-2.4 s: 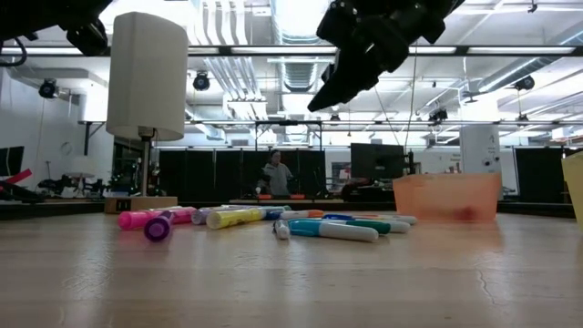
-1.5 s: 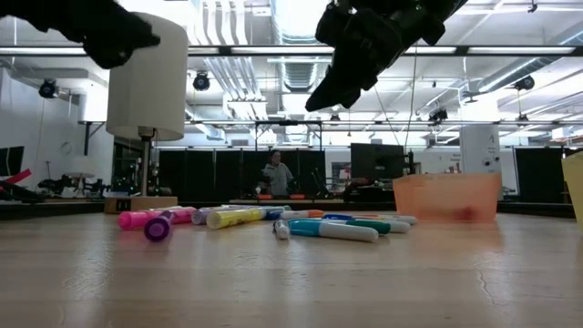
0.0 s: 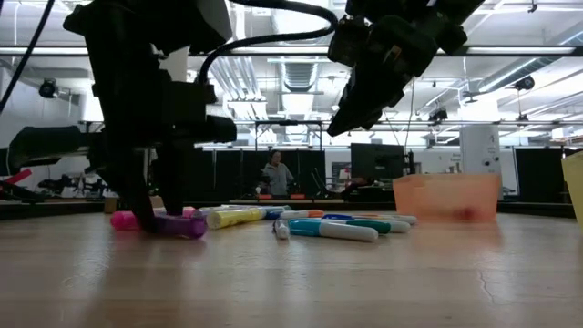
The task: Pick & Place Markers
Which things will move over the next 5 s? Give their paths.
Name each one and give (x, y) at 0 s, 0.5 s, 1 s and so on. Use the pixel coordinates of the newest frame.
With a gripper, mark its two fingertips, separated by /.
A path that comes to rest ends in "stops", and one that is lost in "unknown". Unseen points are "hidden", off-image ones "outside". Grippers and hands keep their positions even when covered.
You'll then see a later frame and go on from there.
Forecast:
purple marker: (171, 225) (136, 177) (100, 128) hidden hidden hidden hidden hidden hidden hidden hidden
robot's left gripper: (169, 219)/(148, 225) (162, 208)/(154, 210) (87, 113)/(80, 108) outside outside outside (31, 80)/(43, 57) (130, 117)/(143, 105) (139, 179)/(152, 173) (154, 194)/(164, 191) (150, 197)/(160, 196)
robot's right gripper: (331, 129)/(329, 132) (330, 128)/(328, 131) (330, 128)/(328, 131) (329, 127)/(326, 130) (322, 121)/(320, 123) (323, 122)/(321, 125) (326, 124)/(325, 127) (320, 84)/(319, 88) stops

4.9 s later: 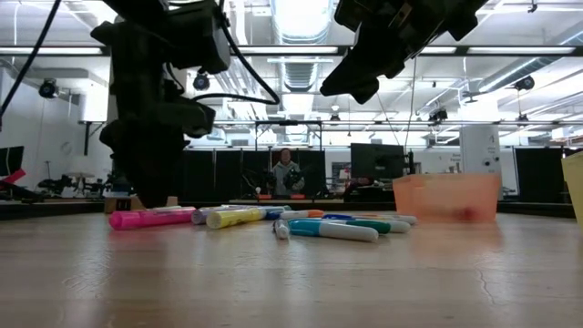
pink marker: (152, 218) (152, 213) (152, 208) (102, 153) (35, 82) hidden hidden hidden hidden hidden hidden
mint green marker: hidden hidden (128, 214) (133, 214) (139, 213) (136, 213) (132, 213) (131, 213) (142, 213) (143, 213) (135, 213)
robot's left gripper: (150, 196)/(161, 195) (144, 211)/(154, 211) (145, 213)/(148, 213) (118, 140)/(121, 138) outside outside outside outside outside/(4, 59) (92, 88)/(106, 77) (131, 107)/(145, 100)
robot's right gripper: (324, 86)/(322, 90) (324, 86)/(322, 90) (324, 87)/(322, 91) (328, 92)/(326, 95) (332, 98)/(330, 102) (332, 98)/(330, 102) (333, 96)/(331, 100) (333, 93)/(331, 97) (333, 88)/(330, 93) (327, 80)/(325, 85) (327, 71)/(324, 76)

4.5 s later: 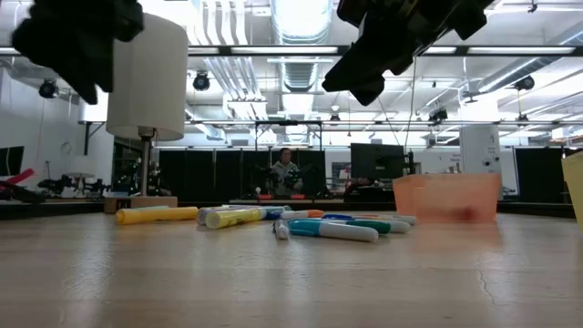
mint green marker: (143, 213) (135, 213) (134, 213) (134, 213) (132, 213) (113, 195) (84, 164) (36, 79) (3, 90) hidden hidden
robot's left gripper: (92, 88)/(106, 77) (131, 107)/(145, 100) (139, 153)/(151, 154) (143, 179)/(155, 182) (131, 204)/(144, 207) (136, 209)/(140, 209) (94, 158)/(97, 159) (47, 76)/(54, 74) outside outside outside
robot's right gripper: (327, 80)/(325, 85) (327, 71)/(324, 76) (329, 69)/(326, 75) (338, 64)/(334, 71) (343, 60)/(339, 67) (341, 63)/(337, 69) (343, 67)/(339, 73) (342, 78)/(338, 83) (342, 78)/(338, 84) (342, 77)/(339, 83) (345, 73)/(342, 79)

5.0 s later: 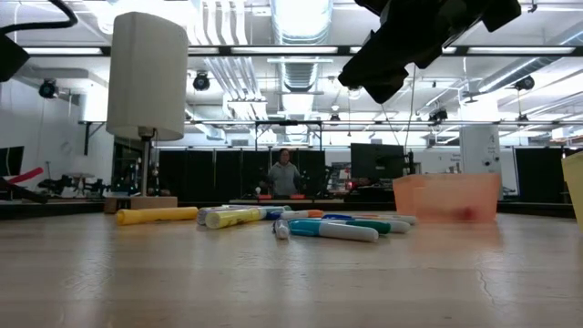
orange marker: (157, 215) (157, 215) (157, 215) (154, 215) (142, 214) (126, 191) (70, 113) (5, 77) hidden hidden hidden
robot's left gripper: outside outside (115, 143)/(127, 139) (154, 189)/(165, 188) (146, 212)/(154, 214) (130, 189)/(133, 190) (68, 95)/(73, 92) outside outside outside outside
robot's right gripper: (345, 73)/(342, 79) (344, 74)/(340, 79) (341, 71)/(338, 77) (340, 71)/(337, 77) (341, 73)/(338, 78) (343, 76)/(340, 82) (347, 85)/(344, 90) stops

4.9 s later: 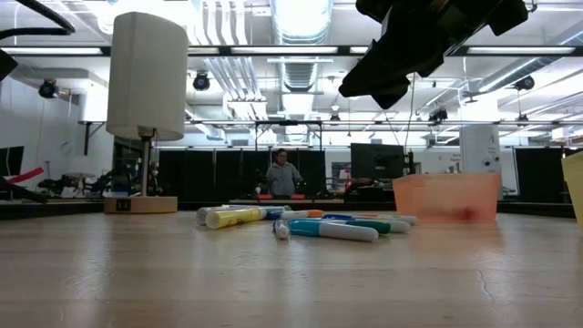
yellow marker: (235, 217) (235, 217) (235, 217) (235, 217) (235, 217) (226, 217) (199, 191) (166, 148) (87, 87) hidden hidden
robot's left gripper: outside outside (185, 105)/(199, 91) (230, 158)/(244, 150) (239, 184)/(252, 178) (229, 208)/(243, 205) (226, 213)/(231, 212) (208, 163)/(212, 161) (105, 63)/(110, 55) outside outside

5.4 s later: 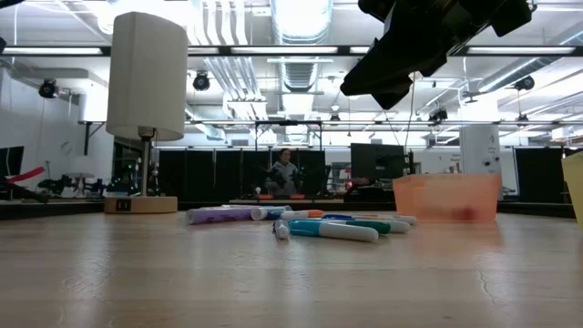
lavender marker: (223, 215) (223, 215) (223, 215) (223, 215) (223, 215) (223, 215) (223, 215) (210, 185) hidden hidden hidden
robot's left gripper: outside outside outside/(15, 49) (149, 100)/(161, 88) (194, 131)/(205, 124) (207, 193)/(218, 191) (200, 212)/(210, 214) (197, 183)/(200, 183) (101, 75)/(106, 68) outside outside
robot's right gripper: (346, 84)/(343, 89) (346, 84)/(343, 89) (346, 84)/(343, 90) (346, 84)/(343, 90) (346, 84)/(343, 90) (346, 84)/(343, 90) (349, 89)/(346, 94) (349, 89)/(346, 94) (350, 98)/(348, 102) stops

